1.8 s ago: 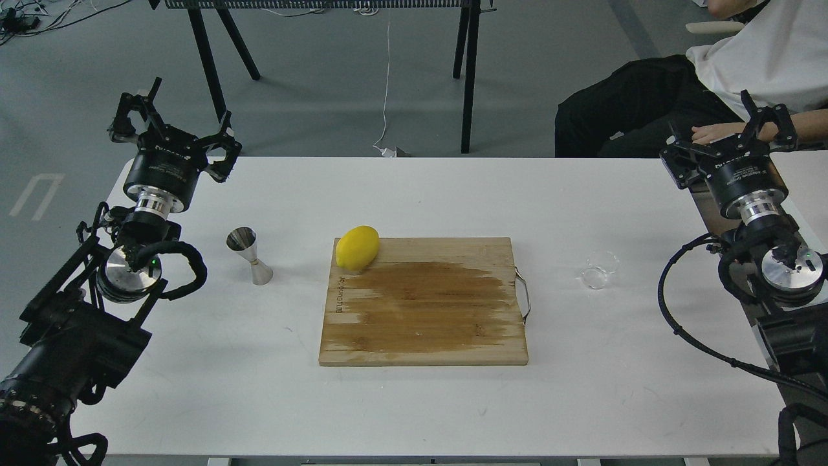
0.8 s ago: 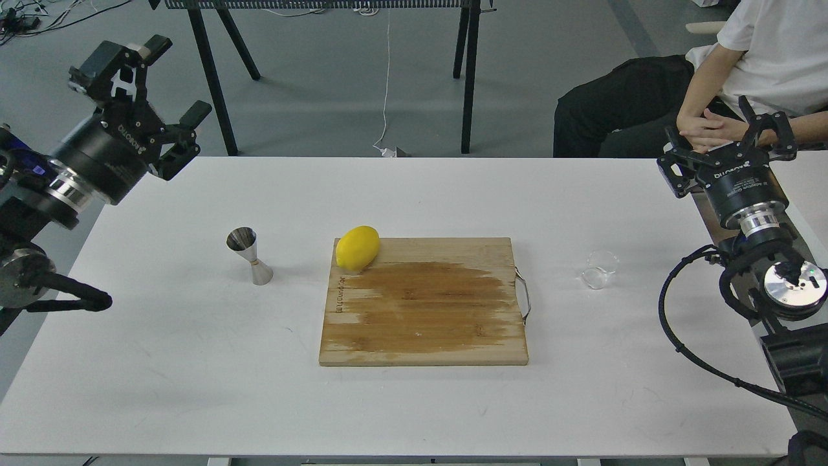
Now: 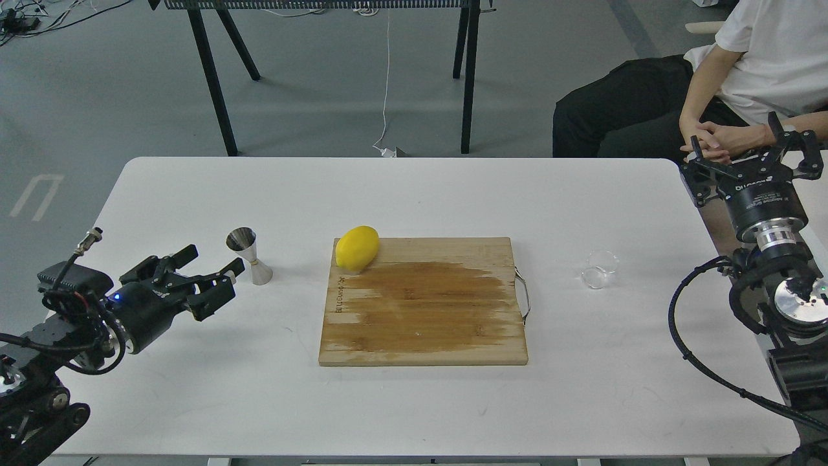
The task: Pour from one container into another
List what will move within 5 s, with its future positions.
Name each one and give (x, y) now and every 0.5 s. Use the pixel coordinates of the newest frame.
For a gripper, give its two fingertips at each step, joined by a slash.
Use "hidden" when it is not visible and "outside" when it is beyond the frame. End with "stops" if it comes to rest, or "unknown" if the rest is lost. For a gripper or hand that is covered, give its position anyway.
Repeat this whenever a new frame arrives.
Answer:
steel jigger: (250, 256) (250, 256) (250, 256) (249, 256) (252, 216) (326, 165) (425, 210) (450, 262) (443, 268) (439, 278) (434, 284)
robot's left gripper: (241, 265)/(197, 251) (256, 267)/(215, 256) (271, 267)/(235, 258) (266, 257)/(251, 253) (261, 239)/(258, 238) (331, 153)/(327, 150) (463, 213)/(460, 209) (457, 272)/(454, 269) (452, 279)/(445, 270) (450, 286)/(442, 276) (451, 295)/(438, 279)
robot's right gripper: (772, 114)/(700, 135) (770, 124)/(699, 144) (770, 129)/(699, 149) (774, 132)/(703, 152) (774, 136)/(704, 156) (827, 163)/(752, 178) outside/(797, 200) outside/(803, 196) stops

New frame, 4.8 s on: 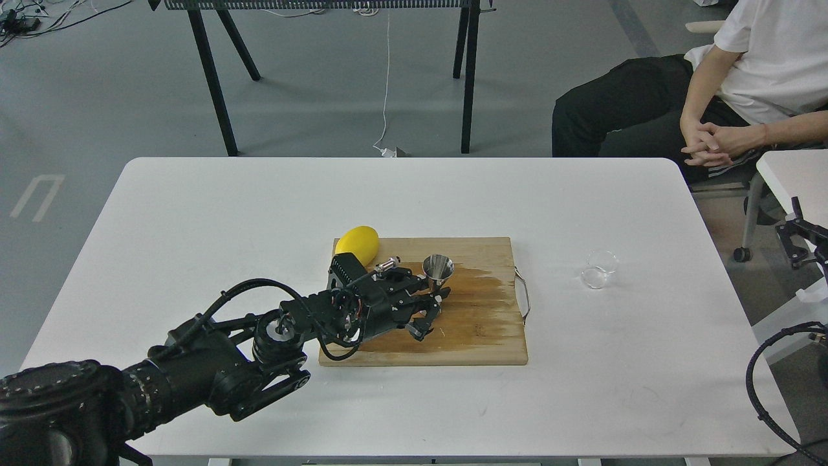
robot's left gripper: (450, 294)/(440, 282) (450, 295)/(435, 275) (425, 314)/(402, 283) (410, 322)/(383, 285) (351, 228)/(322, 222) (208, 92)/(248, 140) (142, 105)/(198, 142) (144, 100)/(203, 134) (127, 102)/(187, 136) (130, 102)/(189, 136) (124, 108)/(183, 141)
robot's right gripper: outside/(803, 196) outside/(803, 197) outside/(812, 199) outside/(808, 219) outside/(772, 292) (760, 306)/(696, 320) (677, 270)/(622, 281) (664, 279)/(612, 287) (646, 272)/(596, 279) (644, 267)/(596, 272) (631, 264)/(584, 270)

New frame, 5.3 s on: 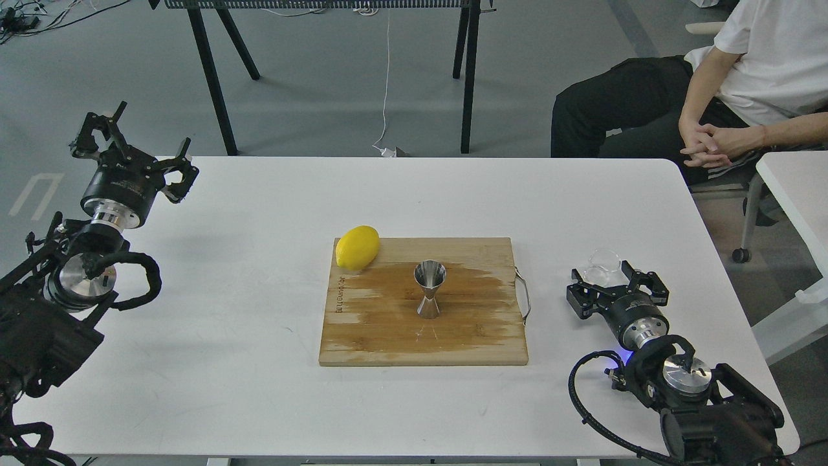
small clear glass cup: (599, 271) (601, 264) (597, 250) (559, 237) (495, 232) (459, 238) (446, 243) (440, 245) (435, 252) stops
robot's left gripper: (124, 107)/(183, 140) (124, 107)/(182, 140) (121, 105)/(181, 138) (117, 103)/(177, 137) (116, 103)/(176, 136) (111, 102)/(172, 135) (110, 102)/(171, 135) stops
robot's right gripper: (622, 263)/(579, 269) (608, 261)/(586, 264) (598, 246)/(577, 249) (567, 213)/(546, 225) (495, 211)/(479, 230) (459, 215)/(447, 236) (445, 224)/(437, 244) (437, 223)/(432, 243) (432, 229)/(429, 249) (432, 227)/(430, 247) (433, 225)/(433, 244)

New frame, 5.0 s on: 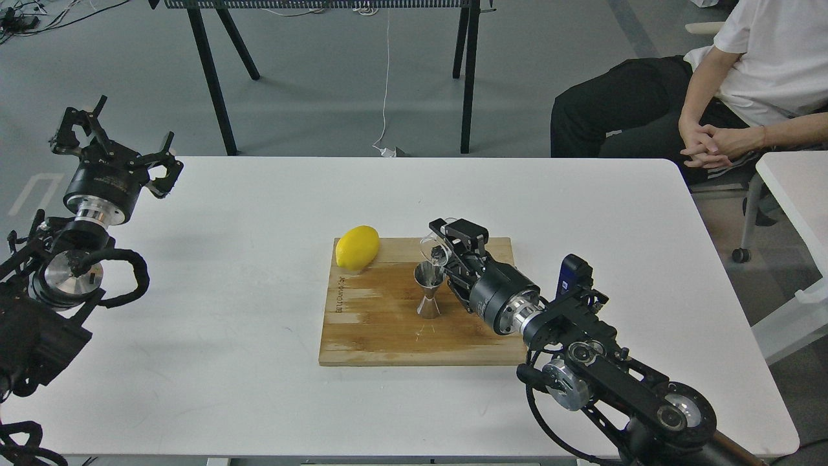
small clear glass cup: (436, 250) (435, 249) (435, 246) (436, 243) (437, 242) (482, 233) (564, 250) (602, 276) (606, 296) stops
robot's left gripper: (105, 101)/(166, 134) (98, 99)/(160, 132) (95, 99)/(157, 132) (94, 98)/(157, 131) (94, 98)/(157, 131) (87, 96)/(151, 129) (86, 95)/(151, 127) (77, 96)/(144, 126) (72, 88)/(140, 119) (66, 87)/(135, 118) (54, 83)/(124, 115)
robot's right gripper: (433, 225)/(433, 243) (428, 229)/(431, 246) (422, 235)/(428, 249) (424, 233)/(431, 245) (424, 231)/(432, 243) (482, 209)/(475, 228) (584, 227)/(563, 237) (613, 271)/(591, 275) (621, 277)/(595, 282) (628, 277)/(594, 283) (661, 255)/(607, 268)

